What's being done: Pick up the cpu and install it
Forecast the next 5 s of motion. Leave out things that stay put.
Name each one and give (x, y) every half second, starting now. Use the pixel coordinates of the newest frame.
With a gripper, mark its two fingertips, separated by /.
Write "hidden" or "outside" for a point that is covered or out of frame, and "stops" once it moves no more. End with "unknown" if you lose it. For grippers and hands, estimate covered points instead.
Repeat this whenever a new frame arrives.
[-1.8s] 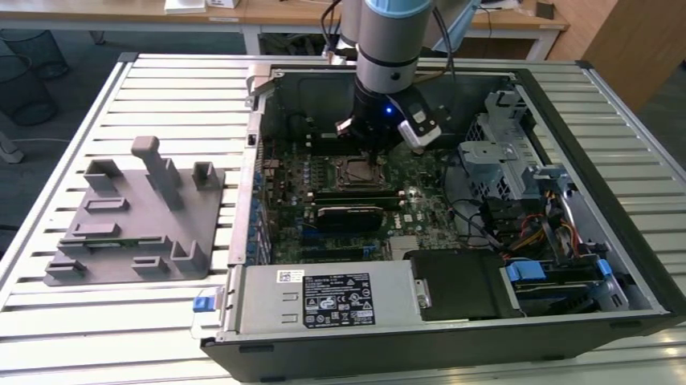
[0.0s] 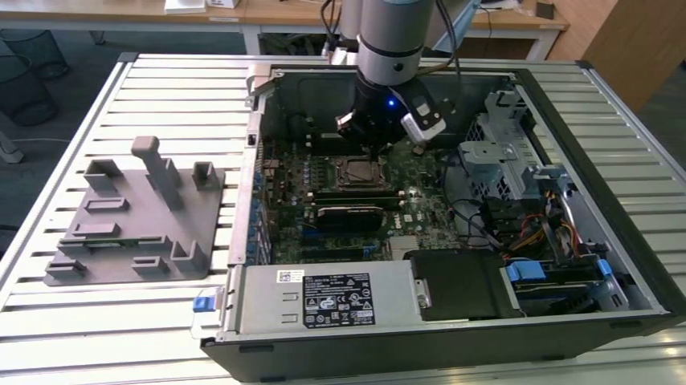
metal CPU socket lever: (379, 172) (379, 173) (378, 173) (376, 173) (376, 173) (376, 173) (373, 175) (370, 176) stops
gripper: (371, 163)/(371, 163) (372, 171)/(372, 171) (370, 172)/(369, 172) (368, 174)/(368, 174) (369, 170)/(368, 170) (369, 174)/(369, 174) (368, 180)/(367, 180) (359, 182)/(359, 182) (356, 183)/(356, 183) (354, 184)/(353, 184) (351, 185)/(351, 185)

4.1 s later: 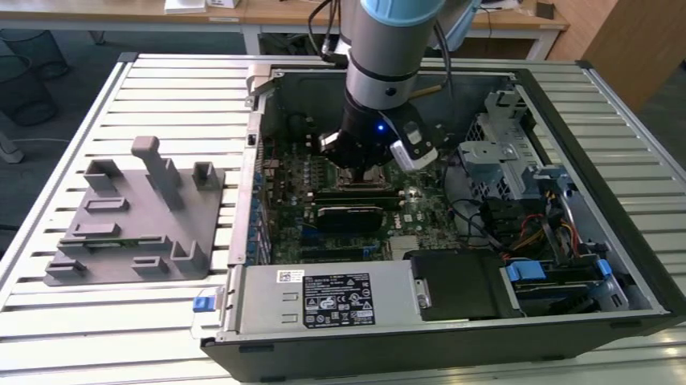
gripper: (356, 183)/(356, 183) (353, 184)/(352, 184) (351, 185)/(350, 185) (349, 188)/(349, 188) (348, 191)/(347, 191) (347, 194)/(346, 194) (343, 196)/(343, 196) (339, 197)/(339, 197) stops

